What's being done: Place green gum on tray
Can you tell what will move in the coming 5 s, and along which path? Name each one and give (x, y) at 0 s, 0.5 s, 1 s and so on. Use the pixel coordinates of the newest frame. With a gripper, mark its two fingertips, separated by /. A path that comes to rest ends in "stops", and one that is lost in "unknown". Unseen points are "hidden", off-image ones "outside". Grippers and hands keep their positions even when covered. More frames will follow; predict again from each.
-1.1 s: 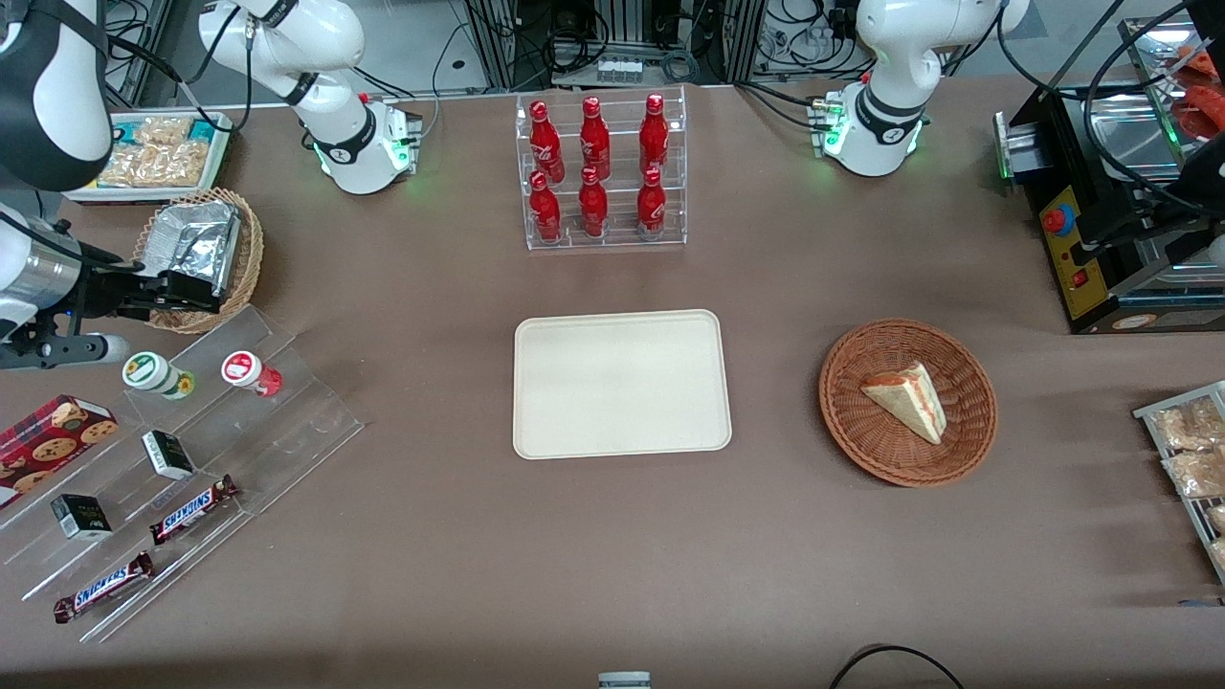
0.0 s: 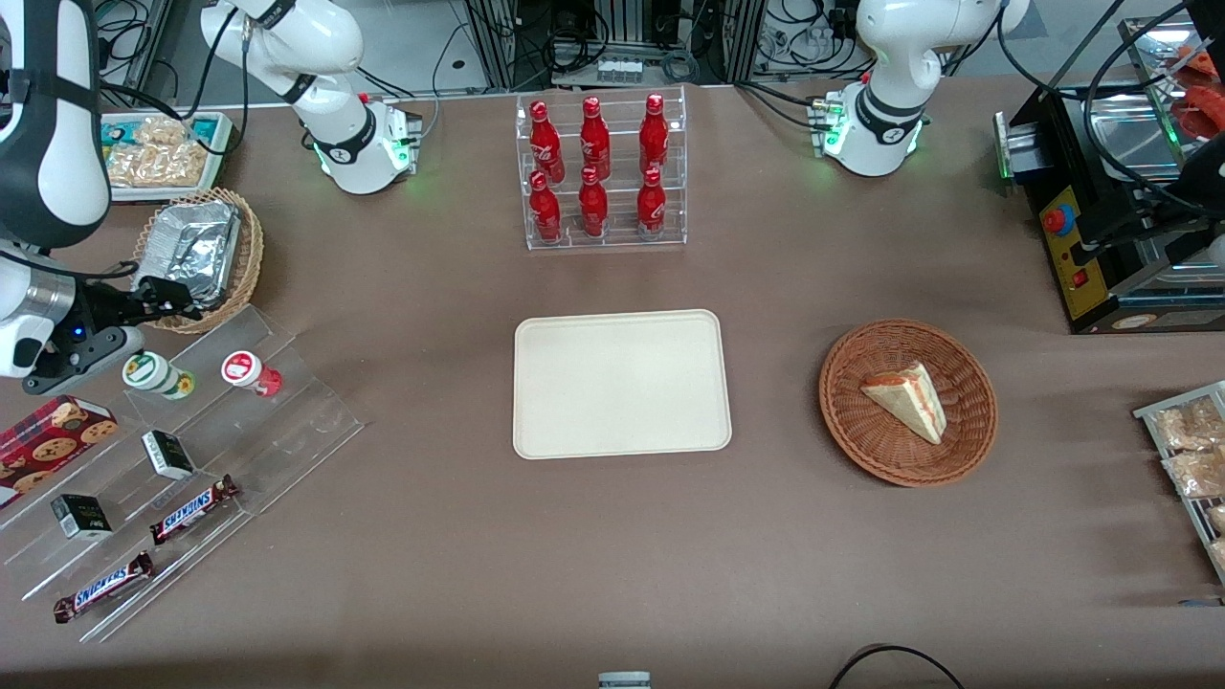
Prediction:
green gum canister with white lid: (157, 375) (157, 375) (157, 375) (157, 375) (157, 375) (162, 373) (210, 358) (348, 354) hidden hidden hidden
gripper: (144, 349)/(197, 317) (114, 374)/(169, 334) (103, 373)/(158, 335) (112, 383)/(165, 345) (128, 389)/(173, 356) (137, 384)/(168, 360) (186, 364)/(220, 342) (340, 351)/(375, 338) (491, 359)/(526, 357) (581, 365)/(613, 368) (605, 362)/(636, 364)

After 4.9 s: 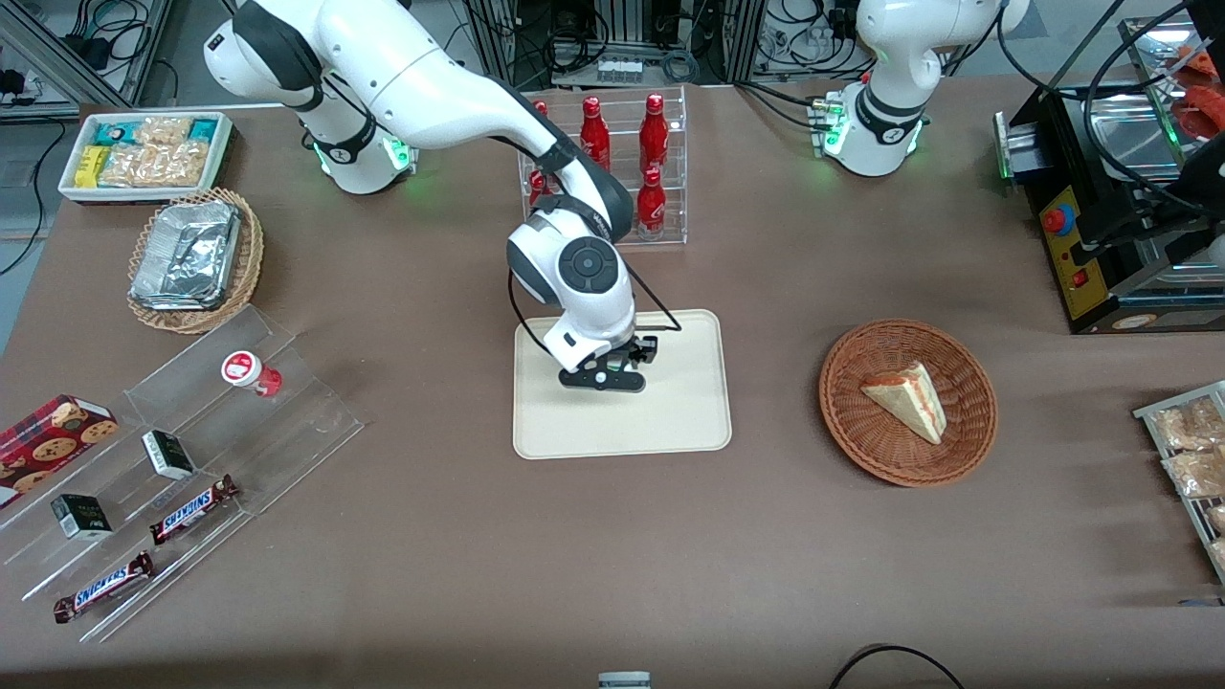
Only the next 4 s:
gripper: (603, 362)/(635, 364) (604, 368)/(634, 370) (594, 366)/(644, 367) (587, 367)/(637, 368) (574, 350)/(628, 352) (496, 346)/(557, 343) (402, 362)/(465, 354) (281, 358)/(345, 351) (178, 317)/(242, 313)

